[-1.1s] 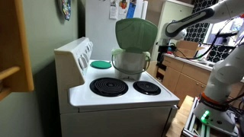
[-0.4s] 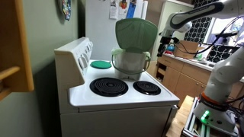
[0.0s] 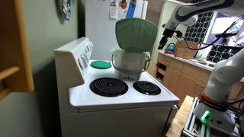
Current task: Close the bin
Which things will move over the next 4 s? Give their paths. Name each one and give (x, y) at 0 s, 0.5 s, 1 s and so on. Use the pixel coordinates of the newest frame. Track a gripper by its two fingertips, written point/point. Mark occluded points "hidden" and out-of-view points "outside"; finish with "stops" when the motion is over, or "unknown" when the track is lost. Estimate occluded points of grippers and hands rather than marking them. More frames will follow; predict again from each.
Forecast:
green bin lid: (136, 35) (136, 35) (136, 35) (136, 35) (136, 35) (135, 36) (134, 38) (131, 50) (131, 51)
gripper: (161, 50)/(159, 50) (159, 46)/(158, 46) (163, 34)/(165, 32) (161, 27)/(165, 22) (152, 25)/(155, 20) (147, 28)/(149, 24) (146, 30)/(147, 27) (149, 32)/(149, 29) (153, 35)/(152, 32)

